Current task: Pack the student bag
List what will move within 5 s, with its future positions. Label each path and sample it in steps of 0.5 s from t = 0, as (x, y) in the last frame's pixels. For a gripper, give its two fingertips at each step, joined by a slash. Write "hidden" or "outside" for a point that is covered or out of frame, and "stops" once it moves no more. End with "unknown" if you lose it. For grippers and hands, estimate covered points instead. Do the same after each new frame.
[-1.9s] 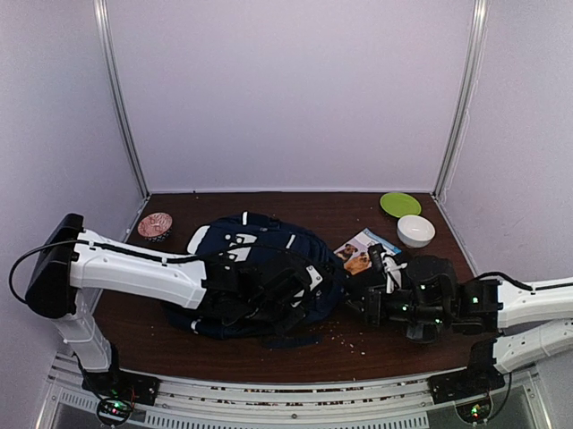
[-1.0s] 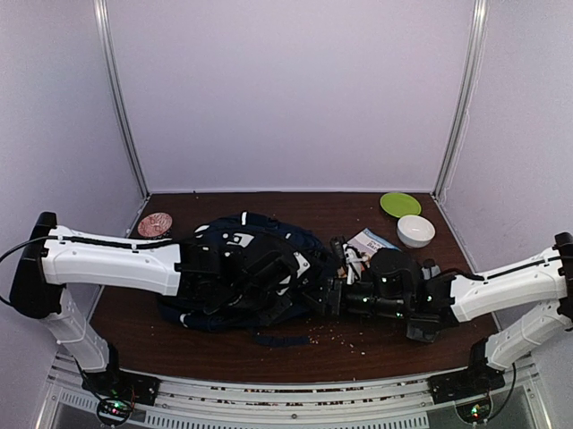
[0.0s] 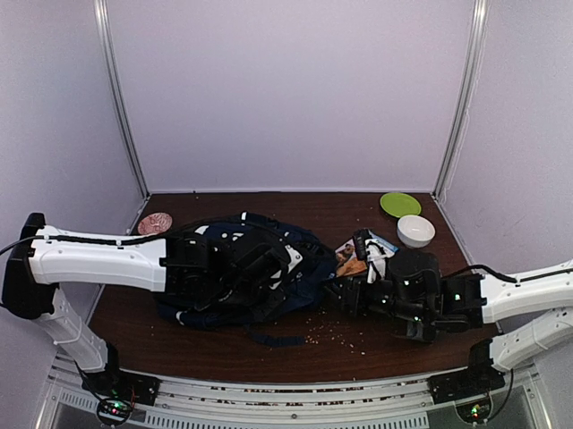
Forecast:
navy blue backpack: (244, 272) (244, 271) (244, 271) (243, 271) (240, 271) (239, 272) (237, 273) (236, 273) (234, 274) stops
robot's left gripper: (281, 292)/(281, 292) (280, 292)/(280, 292) (278, 290)/(278, 290) (277, 289)/(277, 289) (274, 289)/(274, 289) (270, 293)/(270, 293) (261, 299)/(261, 299) (249, 300)/(249, 300) (248, 302)/(248, 302) (244, 303)/(244, 303) (243, 305)/(243, 305)
robot's right gripper: (320, 284)/(334, 282) (296, 283)/(321, 277) (322, 268)/(345, 265) (305, 278)/(323, 270) (298, 276)/(320, 265) (330, 242)/(350, 238) (294, 270)/(306, 261) (279, 288)/(288, 279) (275, 283)/(286, 273) (270, 294)/(278, 285) (268, 300)/(273, 293)

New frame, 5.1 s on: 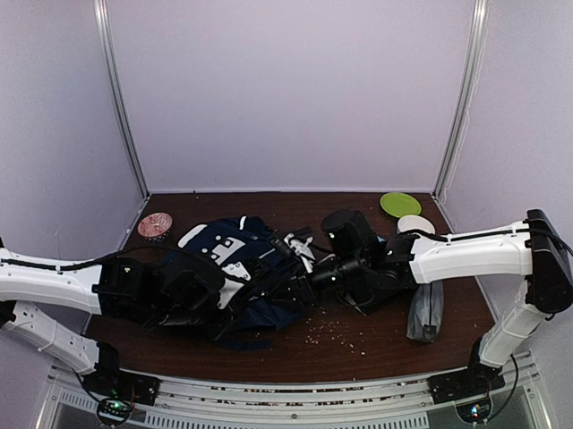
navy blue backpack: (231, 276) (230, 276) (232, 276) (236, 276) (238, 277) (244, 285) (248, 290) (251, 294) (250, 296) (238, 295) (227, 290)
robot's left gripper: (243, 305)/(243, 305) (243, 305)/(243, 305) (248, 304)/(248, 304) (252, 304)/(252, 304) (258, 312)/(258, 312) (245, 310)/(263, 331) (276, 288)/(301, 317) (293, 299)/(314, 326) (300, 312)/(300, 312) (264, 316)/(264, 316) (228, 319)/(228, 319)
robot's right gripper: (266, 302)/(271, 295) (267, 302)/(267, 301) (282, 294)/(283, 294) (312, 273)/(312, 273) (324, 269)/(324, 269) (333, 283)/(333, 283) (322, 301)/(323, 300) (318, 308)/(319, 308) (318, 309)/(319, 309) (315, 287)/(316, 287) (308, 290)/(309, 290)

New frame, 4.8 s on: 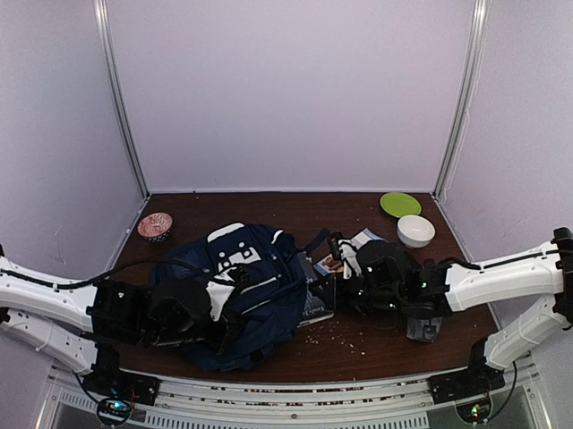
navy blue backpack: (231, 294) (224, 288) (223, 286) (228, 285) (239, 285) stops
robot's left gripper: (245, 318)/(245, 318) (217, 320)/(217, 320) (216, 320)/(216, 320) (238, 317)/(238, 317) (288, 291)/(292, 294) (273, 293)/(289, 307) (267, 309)/(269, 311) (264, 300)/(275, 309) (271, 290)/(288, 302) (284, 301)/(298, 313) (283, 305)/(283, 305)
robot's right gripper: (313, 285)/(313, 285) (303, 292)/(304, 292) (301, 285)/(301, 285) (309, 268)/(326, 271) (330, 298)/(348, 300) (309, 306)/(327, 311) (304, 305)/(320, 310) (292, 310)/(297, 312) (304, 318)/(304, 318) stops

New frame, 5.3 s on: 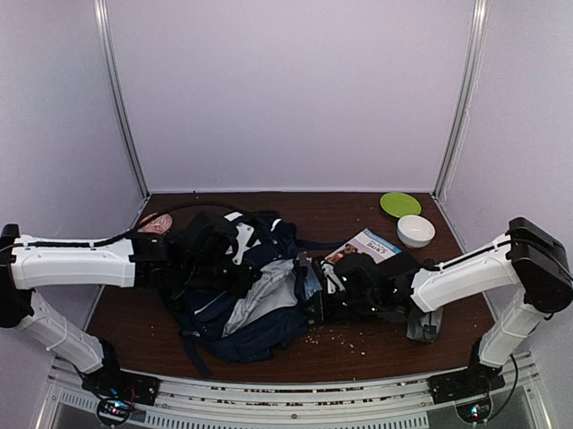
navy blue backpack: (235, 286) (220, 273) (211, 274) (209, 287) (206, 294) (203, 292) (200, 291) (204, 287) (210, 282) stops
gray zippered pencil case: (426, 302) (426, 302) (426, 302) (426, 302) (426, 302) (425, 303) (423, 302) (419, 262) (331, 267) (293, 263) (263, 256)
robot's left gripper: (259, 275)/(259, 275) (213, 227)/(213, 227) (216, 222)/(216, 222) (222, 238)/(222, 238) (220, 247)/(220, 247) (215, 244)/(215, 244) (212, 230)/(212, 230) (216, 222)/(216, 222) (234, 214)/(234, 214) (239, 211)/(239, 211) (229, 203)/(229, 203)
robot's right gripper: (302, 308)/(302, 308) (297, 251)/(297, 251) (296, 264)/(305, 265) (347, 239)/(370, 244) (393, 269)/(418, 278) (426, 275)/(451, 285) (423, 293)/(432, 297) (427, 246)/(427, 246) (322, 250)/(322, 250) (283, 246)/(283, 246) (261, 234)/(261, 234)

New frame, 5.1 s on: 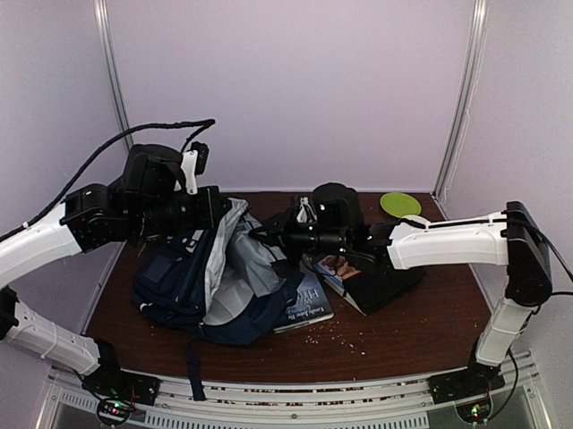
gray zippered pencil case: (255, 255) (249, 279) (248, 288) (245, 283) (238, 268) (228, 250) (229, 263) (236, 277) (229, 281) (226, 286) (224, 287)
robot's left gripper: (229, 204)/(229, 204) (227, 218)/(227, 218) (229, 220)/(229, 220) (229, 221)/(229, 221) (219, 215)/(219, 215) (218, 209)/(218, 209) (207, 205)/(207, 205) (206, 215)/(206, 215) stops
robot's right gripper: (251, 234)/(251, 234) (259, 241)/(269, 251) (252, 274)/(278, 271) (257, 303)/(265, 301) (249, 254)/(249, 255) (228, 238)/(229, 238) (228, 273)/(229, 273) (251, 283)/(269, 278) (227, 279)/(250, 276) (216, 283)/(244, 282) (205, 289)/(231, 290)

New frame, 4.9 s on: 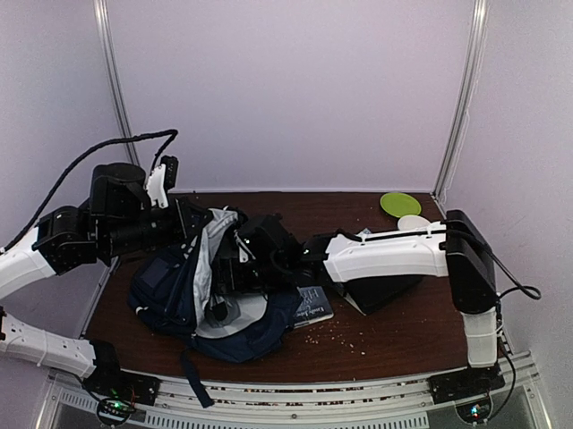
navy blue backpack: (211, 288) (210, 291) (202, 288) (195, 285) (194, 287) (194, 289) (192, 286) (192, 286) (190, 282) (188, 272) (157, 254)
gray zippered pencil case: (225, 287) (218, 290) (211, 268) (195, 266) (193, 276) (190, 290) (187, 288) (186, 288) (183, 285) hidden hidden
robot's left gripper: (210, 214)/(210, 214) (207, 219)/(207, 219) (196, 211)/(196, 211) (201, 208)/(201, 208) (199, 205)/(199, 205) (180, 199)/(180, 199) (175, 197)/(175, 197) (173, 199)/(173, 199) (132, 185)/(132, 185) (109, 199)/(109, 199) (71, 153)/(71, 153)
robot's right gripper: (205, 284)/(233, 285) (217, 295)/(217, 295) (210, 260)/(210, 260) (190, 254)/(190, 254) (175, 252)/(183, 252) (203, 234)/(226, 232) (259, 278)/(290, 275) (249, 294)/(271, 297) (237, 232)/(238, 232) (221, 212)/(222, 212) (212, 182)/(213, 182)

